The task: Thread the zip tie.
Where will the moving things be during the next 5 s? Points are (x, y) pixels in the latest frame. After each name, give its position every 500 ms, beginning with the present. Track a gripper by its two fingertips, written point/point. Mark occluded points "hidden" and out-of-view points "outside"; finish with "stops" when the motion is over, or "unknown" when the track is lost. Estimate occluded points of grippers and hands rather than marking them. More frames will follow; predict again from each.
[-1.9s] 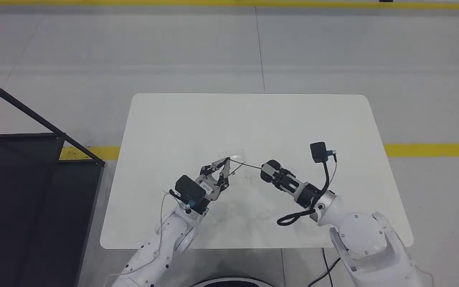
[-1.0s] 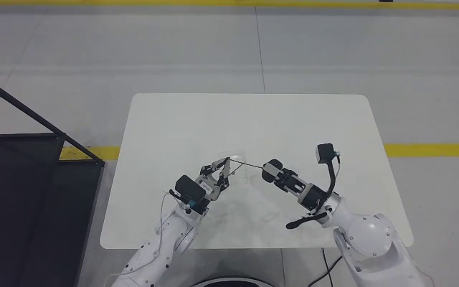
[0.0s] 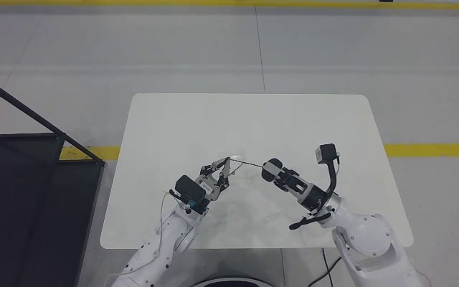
black zip tie: (245, 163) (243, 163) (242, 163) (241, 164) (243, 165) (243, 167) (242, 168) (241, 168) (233, 161) (224, 155) (222, 154)
robot's left gripper: (229, 156)/(229, 156) (231, 157)/(231, 158) (228, 155)/(228, 156) (231, 157)/(231, 158) (232, 158)/(233, 158) (233, 158)/(233, 159) (234, 160)/(235, 160) (235, 161)/(235, 161) (227, 155)/(227, 155) (218, 147)/(219, 147) (219, 147)/(220, 147)
robot's right gripper: (263, 163)/(263, 163) (263, 163)/(263, 163) (260, 165)/(260, 165) (257, 166)/(257, 166) (260, 164)/(260, 164) (262, 163)/(262, 163) (261, 163)/(261, 163) (255, 164)/(255, 164) (258, 160)/(261, 165) (282, 145)/(276, 176) (278, 156)/(270, 191)

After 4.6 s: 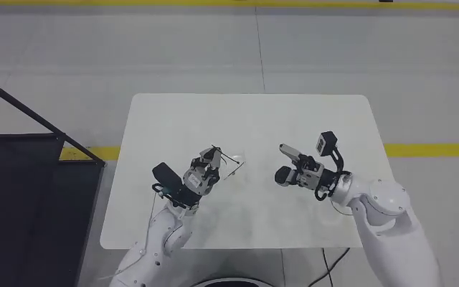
black zip tie: (223, 154) (222, 154) (219, 153) (217, 151) (220, 151) (221, 150) (229, 154) (235, 157) (236, 158) (237, 158) (238, 154)
robot's left gripper: (218, 147)/(219, 147) (217, 146)/(217, 146) (213, 145)/(213, 146) (212, 142)/(212, 142) (213, 143)/(213, 143) (215, 142)/(216, 143) (224, 146)/(224, 147) (233, 151)/(233, 151) (234, 153)/(234, 153) (234, 153)/(235, 153) (232, 151)/(238, 156)
robot's right gripper: (282, 145)/(277, 174) (279, 155)/(270, 194) (268, 147)/(262, 194) (272, 140)/(258, 174) (267, 149)/(254, 173) (257, 171)/(260, 172) (249, 191)/(253, 171) (239, 186)/(243, 171) (234, 182)/(237, 173) (236, 176)/(236, 176) (238, 177)/(238, 177)

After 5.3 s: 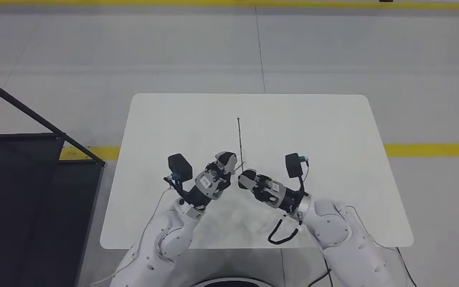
black zip tie: (240, 146) (240, 153) (245, 159) (243, 160) (241, 160) (238, 160) (238, 160) (237, 161) (239, 165) (243, 171) (247, 178)
robot's left gripper: (232, 151)/(238, 156) (213, 142)/(224, 150) (207, 147)/(242, 176) (201, 148)/(245, 182) (210, 153)/(243, 184) (221, 158)/(240, 176) (224, 158)/(240, 171) (227, 158)/(238, 169) (232, 163)/(234, 165) (236, 167)/(237, 168) (244, 183)/(244, 184)
robot's right gripper: (238, 177)/(238, 177) (239, 183)/(238, 183) (248, 196)/(247, 196) (250, 195)/(250, 195) (252, 195)/(252, 195) (249, 199)/(249, 199) (248, 198)/(248, 198) (248, 199)/(248, 199) (248, 199)/(248, 199) (257, 192)/(257, 191) (264, 181)/(263, 181)

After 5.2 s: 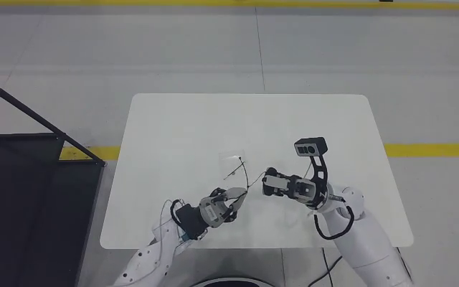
black zip tie: (248, 180) (255, 160) (262, 140) (253, 144) (239, 158) (229, 162) (226, 166) (229, 165) (232, 164) (235, 163) (233, 169)
robot's left gripper: (246, 191)/(247, 192) (251, 213)/(251, 213) (247, 221)/(247, 221) (237, 202)/(242, 215) (184, 155)/(219, 197) (163, 152)/(199, 190) (161, 147)/(194, 185) (157, 148)/(188, 188) (161, 151)/(190, 192) (163, 151)/(191, 192) (147, 148)/(177, 189)
robot's right gripper: (264, 179)/(264, 178) (266, 172)/(266, 172) (270, 165)/(270, 165) (263, 171)/(263, 171) (242, 188)/(242, 188) (230, 186)/(230, 186) (233, 194)/(233, 194) (241, 192)/(241, 192) (241, 187)/(242, 186) (236, 185)/(243, 179) (230, 185)/(244, 173)

